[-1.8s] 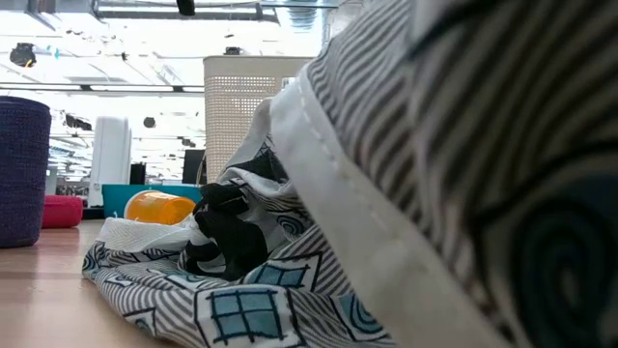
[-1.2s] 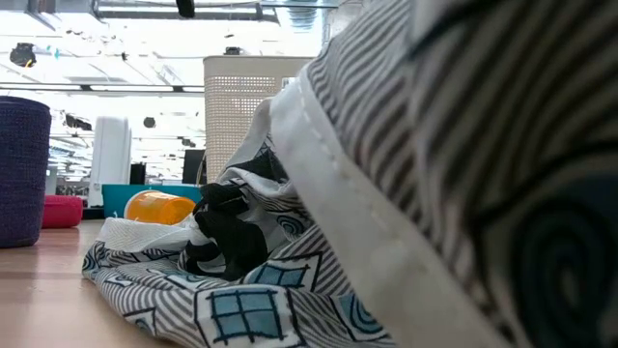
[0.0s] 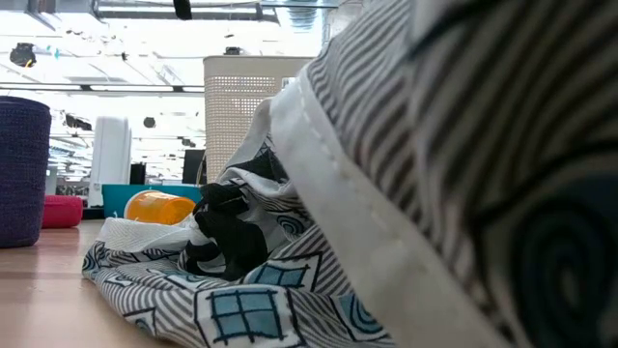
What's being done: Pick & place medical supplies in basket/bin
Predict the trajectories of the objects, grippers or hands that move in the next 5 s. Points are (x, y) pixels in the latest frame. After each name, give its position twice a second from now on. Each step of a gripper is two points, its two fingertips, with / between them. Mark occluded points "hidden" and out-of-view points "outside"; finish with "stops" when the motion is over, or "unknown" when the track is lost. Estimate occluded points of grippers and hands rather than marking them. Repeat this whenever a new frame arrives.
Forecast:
robot's right gripper: (521, 67)/(491, 94) (523, 29)/(491, 60) (487, 43)/(475, 73) (485, 37)/(474, 74) outside/(487, 28) outside outside/(491, 4) (532, 64)/(563, 80) (507, 126)/(547, 126) (488, 163)/(530, 166) (489, 203)/(530, 202)

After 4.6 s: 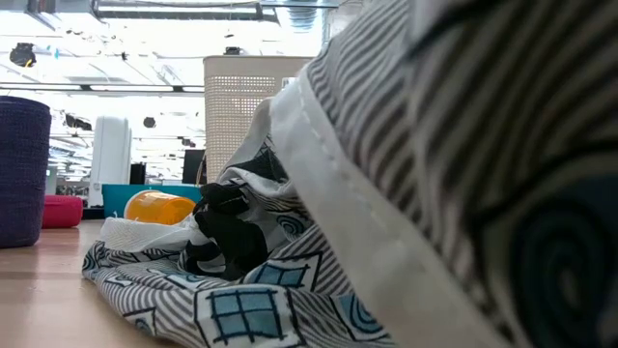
beige perforated plastic basket: (282, 139) (287, 134) (292, 129) (293, 130) (288, 134) (281, 137) stops
robot's right gripper: (495, 174)/(537, 174) (488, 207)/(529, 206) (503, 219)/(545, 217) (489, 210)/(530, 213) (466, 204)/(507, 213) (448, 198)/(488, 210) (472, 203)/(515, 211) (481, 204)/(524, 211) (492, 208)/(536, 212) (517, 195)/(568, 201) (512, 156)/(506, 152)

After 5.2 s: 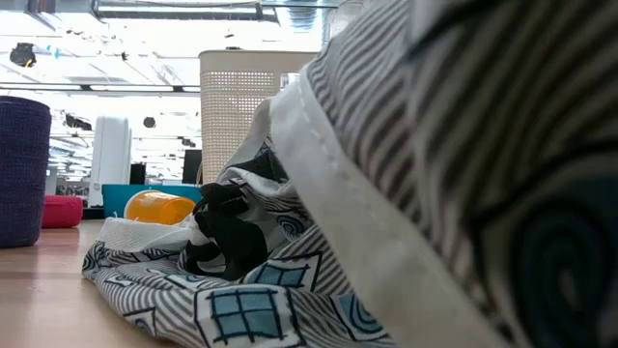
robot's right gripper: (552, 154)/(510, 147) (560, 191)/(514, 180) (552, 214)/(506, 203) (549, 252)/(502, 236) (536, 246)/(505, 234) (543, 248)/(506, 233) (538, 244)/(512, 234) (517, 205)/(497, 196) (502, 155)/(491, 145) (471, 163)/(478, 157) (436, 155)/(449, 153)

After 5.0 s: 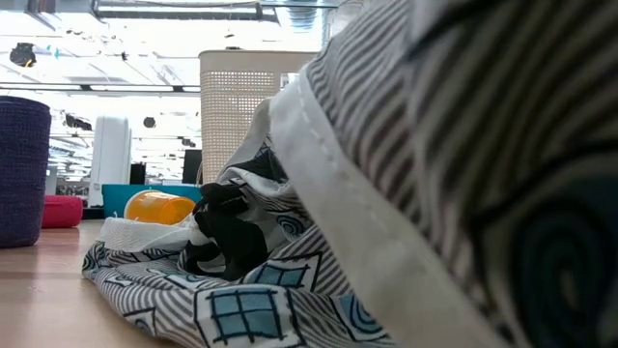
robot's right gripper: (436, 155)/(449, 153) (437, 167)/(454, 168) (433, 179)/(452, 181) (428, 144)/(445, 150) (426, 78)/(438, 96) (440, 39)/(449, 64) outside/(444, 22) outside/(451, 7) outside/(453, 3) stops

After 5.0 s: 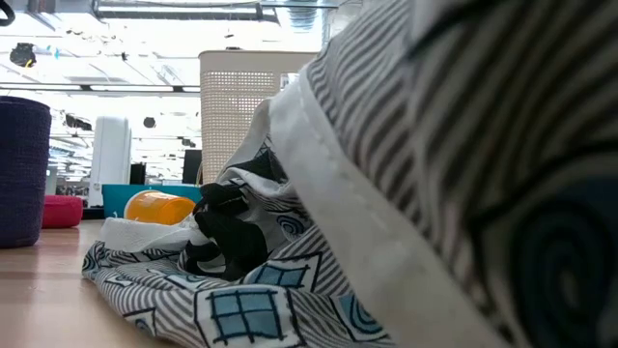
robot's right gripper: outside/(453, 4) outside/(452, 3) outside outside outside outside outside outside outside outside outside

